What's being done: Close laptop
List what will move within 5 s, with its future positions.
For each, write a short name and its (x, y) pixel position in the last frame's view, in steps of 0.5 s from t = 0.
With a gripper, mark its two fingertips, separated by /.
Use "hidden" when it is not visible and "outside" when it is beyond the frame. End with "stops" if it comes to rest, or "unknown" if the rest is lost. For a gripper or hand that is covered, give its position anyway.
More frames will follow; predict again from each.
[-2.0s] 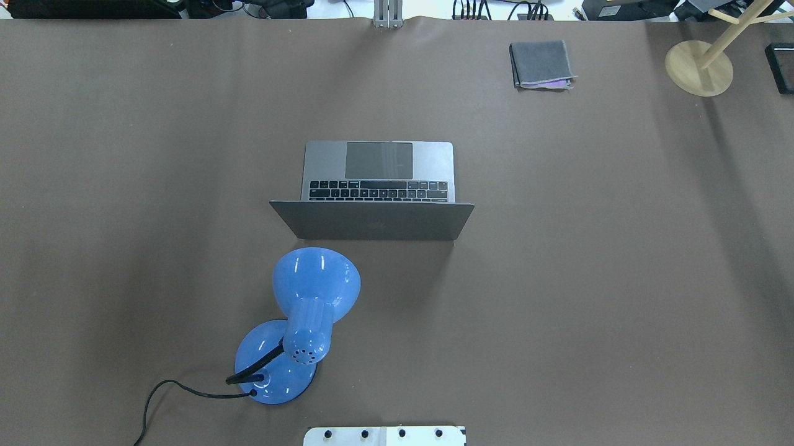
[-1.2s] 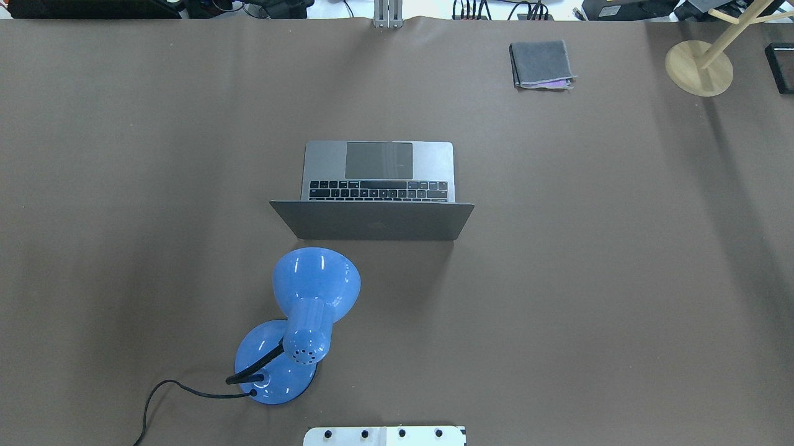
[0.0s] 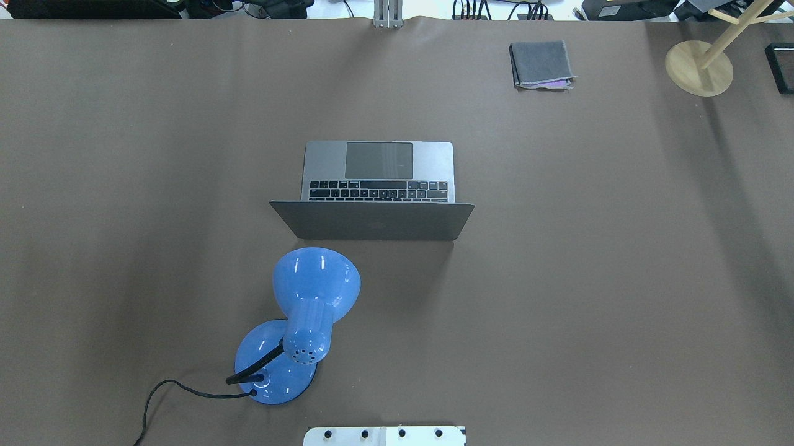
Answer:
robot's left gripper: outside outside outside outside (23, 128)/(70, 127) (138, 186)/(168, 181) (204, 231)/(204, 231) (244, 255)/(244, 255) (277, 261)/(277, 261) (304, 254)/(304, 254) (319, 246)/(319, 246)
robot's right gripper: outside outside outside outside (706, 116)/(749, 119) (623, 161)/(656, 166) (594, 224)/(594, 224) (540, 255)/(540, 255) (488, 260)/(488, 260) (450, 243)/(450, 243) (419, 216)/(419, 216)

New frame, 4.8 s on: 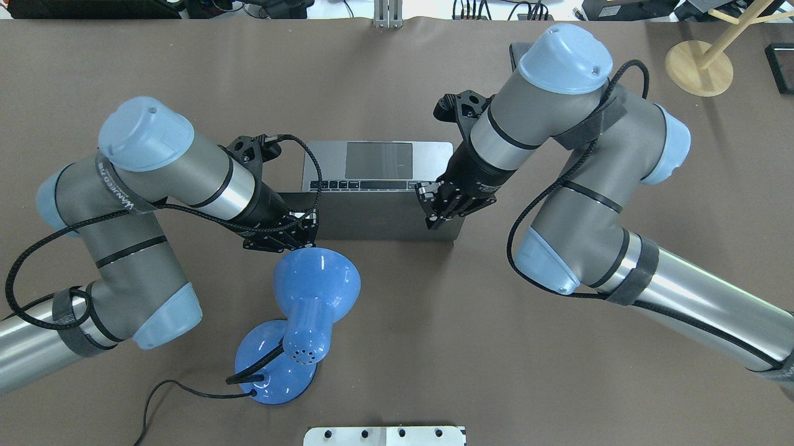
robot's left gripper: (312, 251)/(312, 251) (332, 228)/(332, 228) (334, 187)/(334, 187) (332, 168)/(332, 168) (329, 159)/(329, 159) (329, 156)/(329, 156) (326, 158)/(326, 158) (330, 154)/(330, 154) (331, 147)/(331, 147) (329, 139)/(329, 139) (268, 120)/(282, 115)
robot's right gripper: (431, 227)/(431, 227) (418, 203)/(418, 203) (421, 176)/(421, 176) (407, 153)/(407, 153) (404, 142)/(404, 142) (411, 145)/(411, 145) (413, 151)/(413, 151) (413, 164)/(413, 164) (415, 169)/(415, 169) (412, 139)/(412, 139) (454, 100)/(473, 105)

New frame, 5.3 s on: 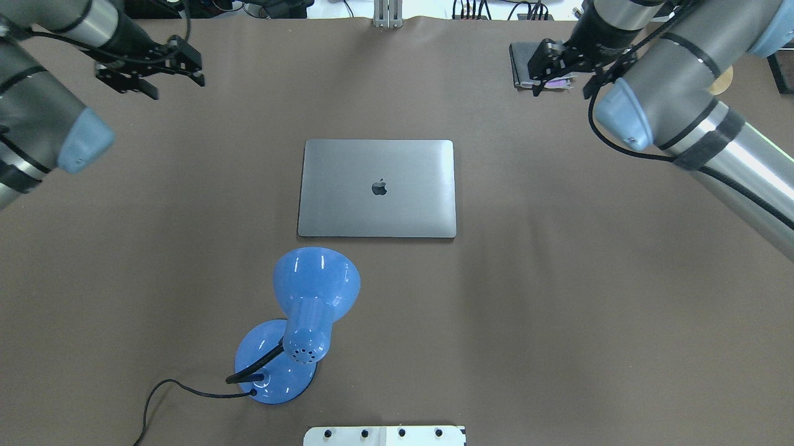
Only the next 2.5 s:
robot's left gripper: (164, 95)/(203, 86) outside/(49, 93) outside outside outside outside
robot's right gripper: (532, 95)/(573, 98) (676, 100)/(723, 92) (790, 129)/outside outside outside outside

